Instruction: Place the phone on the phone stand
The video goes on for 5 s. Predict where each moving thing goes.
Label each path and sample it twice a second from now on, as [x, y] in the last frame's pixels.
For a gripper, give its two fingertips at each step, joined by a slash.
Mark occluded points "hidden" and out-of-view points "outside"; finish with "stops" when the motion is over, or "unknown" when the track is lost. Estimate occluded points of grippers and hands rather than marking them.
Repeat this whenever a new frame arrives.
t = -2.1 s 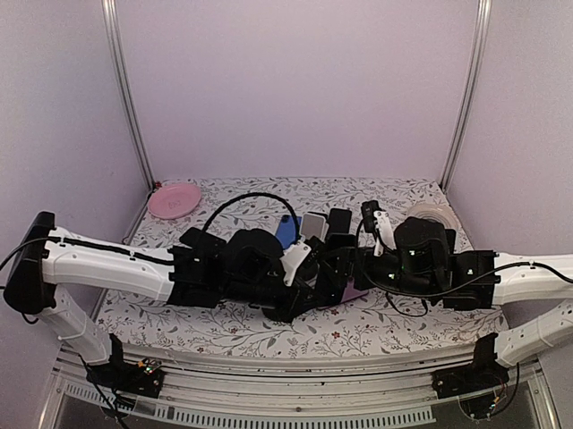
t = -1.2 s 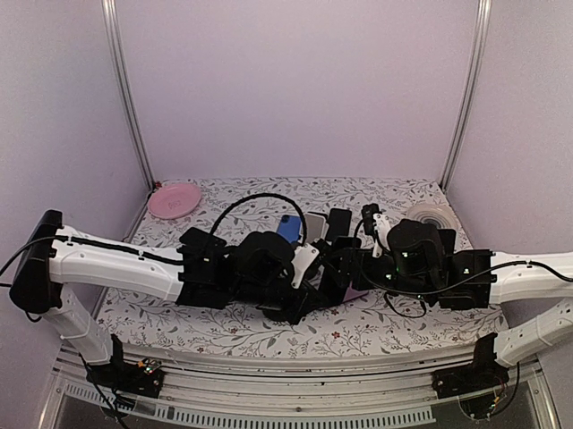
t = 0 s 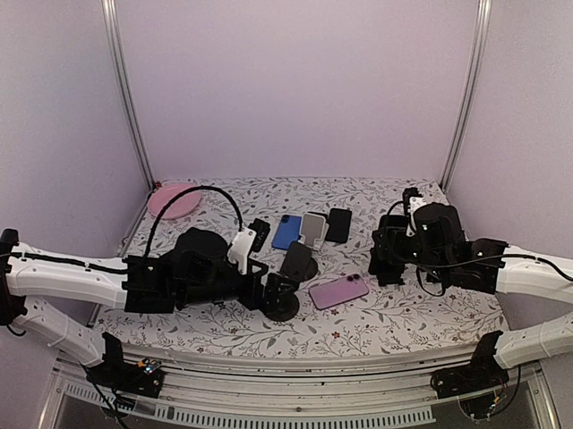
robot's left gripper: [268, 269]/[298, 284] [260, 266]/[289, 280] [259, 265]/[289, 278] [257, 270]/[286, 283] [257, 270]/[286, 283] [257, 270]/[286, 284] [265, 269]/[295, 285] [306, 260]/[333, 282] [316, 276]/[337, 299] [319, 278]/[338, 302] [324, 278]/[341, 302]
robot's right gripper: [375, 233]/[401, 234] [387, 239]/[412, 238] [383, 245]/[407, 244] [382, 248]/[405, 247] [382, 248]/[406, 248] [378, 248]/[411, 248] [383, 234]/[416, 235] [391, 220]/[421, 225] [392, 226]/[419, 232] [391, 232]/[417, 237] [387, 233]/[411, 238]

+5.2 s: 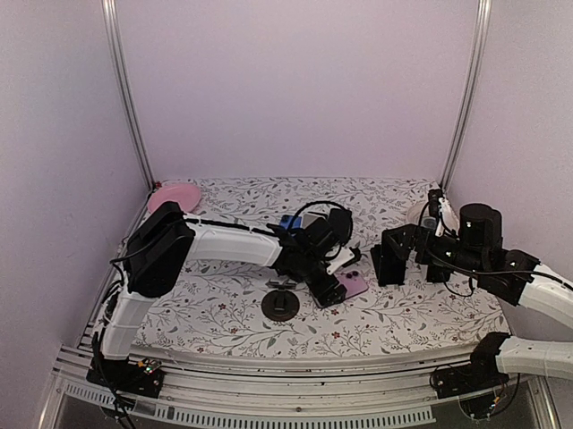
pink phone: [339, 290] [338, 288] [334, 287] [324, 289] [331, 289] [340, 287] [349, 285] [356, 282] [363, 279] stops
robot's left gripper: [325, 277]/[341, 300] [326, 278]/[340, 299] [323, 279]/[337, 298] [312, 283]/[326, 302] [318, 281]/[331, 302] [332, 274]/[345, 298] [338, 276]/[351, 300] [337, 263]/[357, 298] [338, 271]/[357, 306] [338, 278]/[348, 299] [342, 279]/[349, 294]
robot's right gripper: [386, 233]/[411, 238] [385, 234]/[410, 239] [383, 245]/[406, 251] [375, 265]/[394, 274] [368, 274]/[384, 284] [366, 273]/[377, 283] [367, 276]/[371, 281] [373, 277]/[373, 278] [381, 274]/[382, 275] stops

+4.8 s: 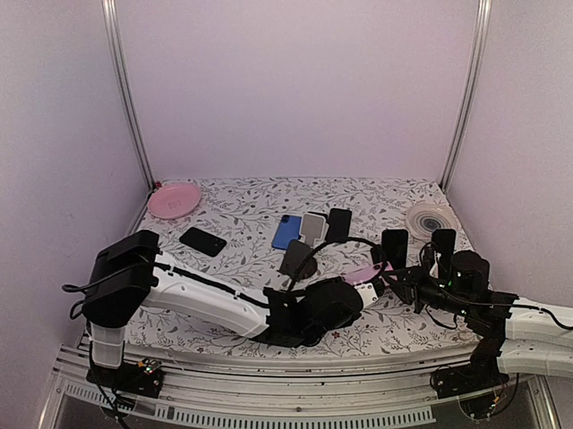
pink phone: [364, 276] [364, 279] [360, 277] [349, 263] [347, 270] [346, 279] [345, 280] [345, 281] [351, 280] [358, 281] [364, 282]
robot's left gripper: [341, 279]/[348, 296] [344, 285]/[346, 291] [342, 284]/[343, 285] [334, 272]/[336, 274] [338, 285]/[339, 286] [338, 289]/[339, 290] [338, 289]/[340, 291] [338, 286]/[343, 292] [324, 272]/[344, 291] [285, 258]/[313, 276] [247, 279]/[279, 288]
robot's right gripper: [383, 276]/[383, 278] [383, 275]/[383, 277] [381, 260]/[383, 280] [379, 243]/[388, 263] [359, 248]/[377, 262] [355, 248]/[374, 263] [348, 251]/[364, 265] [349, 252]/[364, 264] [357, 250]/[371, 262] [366, 254]/[381, 264] [371, 255]/[386, 265]

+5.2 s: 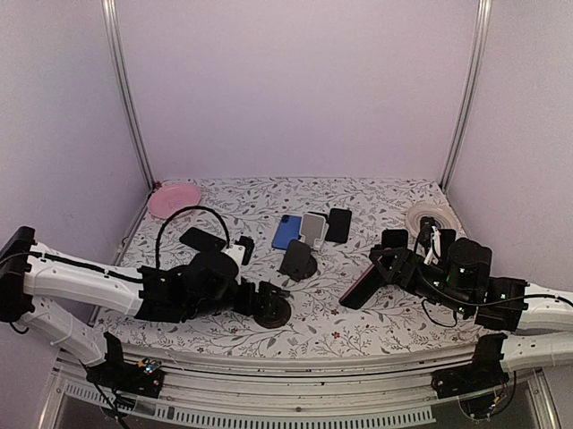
pink phone: [366, 282] [366, 283] [367, 284] [368, 285] [369, 285] [369, 285] [369, 283] [372, 283] [376, 282] [381, 282] [383, 282]
dark grey phone stand with flat backrest: [298, 262] [298, 262] [298, 262] [298, 262] [298, 262] [300, 263] [318, 269] [330, 271] stops
robot's left gripper: [247, 283]/[280, 292] [251, 289]/[286, 296] [260, 264]/[294, 274] [282, 242]/[313, 255] [286, 249]/[312, 263] [289, 256]/[309, 266] [308, 264]/[330, 272] [316, 266]/[339, 271] [306, 261]/[338, 268] [292, 257]/[304, 261] [298, 279]/[302, 281]
robot's right gripper: [371, 255]/[386, 265] [371, 256]/[386, 265] [371, 257]/[386, 266] [374, 259]/[390, 267] [372, 259]/[389, 266] [371, 260]/[388, 267] [371, 256]/[388, 263] [375, 257]/[392, 264] [378, 258]/[395, 264] [384, 256]/[401, 263] [387, 257]/[404, 264]

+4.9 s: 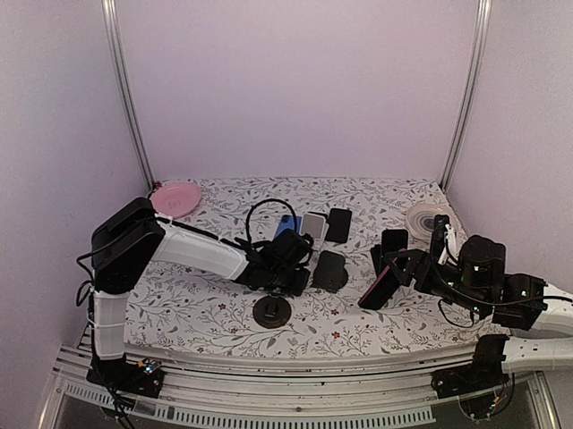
pink phone: [383, 282] [383, 282] [380, 276] [374, 264] [364, 254] [349, 252] [341, 254] [339, 256] stops
robot's left gripper: [298, 277]/[302, 279] [310, 286]/[313, 288] [320, 290]/[323, 292] [311, 286]/[315, 288] [269, 253]/[275, 255] [210, 253]/[220, 255] [195, 264]/[206, 265] [191, 264]/[202, 265] [190, 263]/[202, 264] [190, 263]/[202, 264] [198, 259]/[209, 260]
robot's right gripper: [386, 257]/[404, 264] [387, 256]/[404, 263] [385, 256]/[403, 262] [379, 242]/[400, 248] [352, 232]/[380, 233] [335, 232]/[363, 230] [327, 237]/[355, 236] [326, 240]/[354, 240] [325, 241]/[353, 241] [325, 241]/[352, 241] [322, 235]/[350, 236]

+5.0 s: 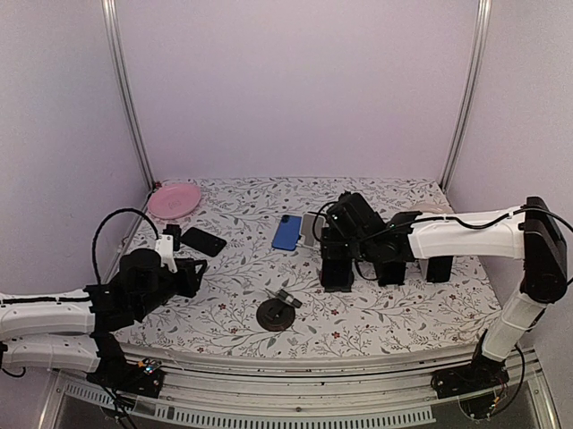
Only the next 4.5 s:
pink phone: [337, 257] [323, 245] [310, 232] [307, 230] [311, 228] [298, 223] [285, 219] [276, 215] [283, 218] [300, 225]
robot's left gripper: [194, 261]/[206, 263] [238, 248]/[249, 253] [269, 253]/[279, 262] [281, 250]/[290, 260] [292, 245]/[296, 249] [286, 248]/[287, 249] [256, 234]/[257, 234] [253, 234]/[253, 235] [265, 241]/[266, 241] [284, 243]/[285, 244]
robot's right gripper: [323, 240]/[351, 240] [324, 190]/[344, 202] [318, 198]/[328, 219] [319, 199]/[322, 224] [322, 201]/[323, 227] [322, 197]/[324, 228] [346, 206]/[347, 231] [335, 202]/[335, 222] [325, 195]/[325, 216] [319, 199]/[321, 223]

